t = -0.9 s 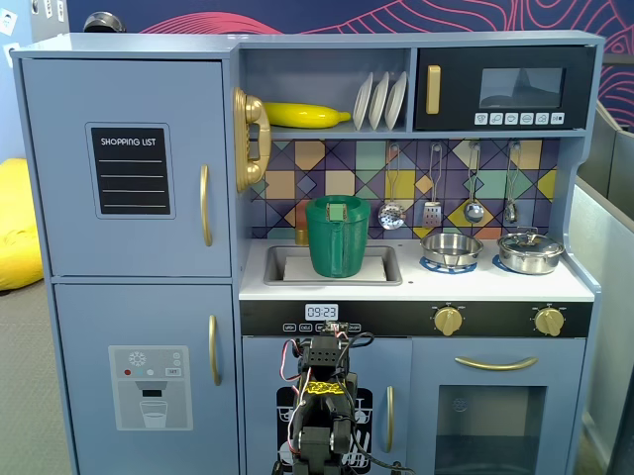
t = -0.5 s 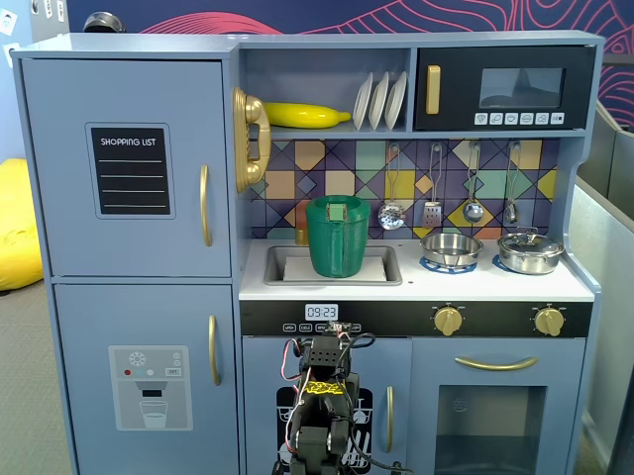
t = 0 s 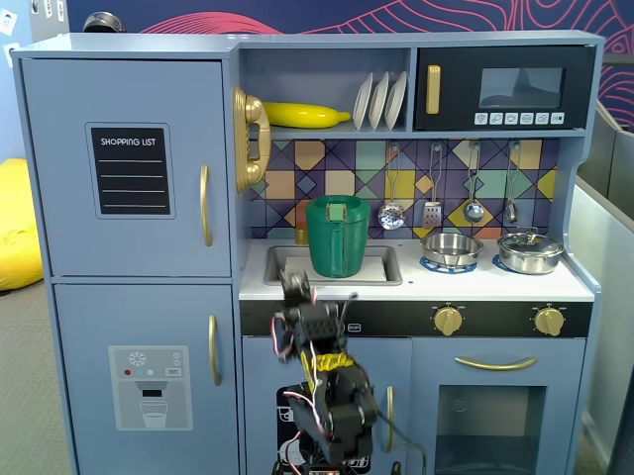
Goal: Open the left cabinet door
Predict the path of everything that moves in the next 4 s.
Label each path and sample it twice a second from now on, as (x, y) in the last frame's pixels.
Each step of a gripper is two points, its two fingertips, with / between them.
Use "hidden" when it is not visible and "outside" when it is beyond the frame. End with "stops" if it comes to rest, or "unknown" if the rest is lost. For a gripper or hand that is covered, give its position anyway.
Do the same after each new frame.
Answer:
blue cabinet door with shopping list: (132, 170) (132, 170) (129, 173) (125, 176) (115, 182) (116, 182) (92, 191) (65, 199) (52, 202)
gripper: (303, 363)/(302, 364) (250, 236)/(233, 241) (222, 213)/(204, 219) (176, 216)/(161, 225) (160, 230)/(150, 240) (245, 239)/(235, 244) (198, 229)/(190, 234) (155, 247)/(150, 252) (309, 337)/(308, 337)

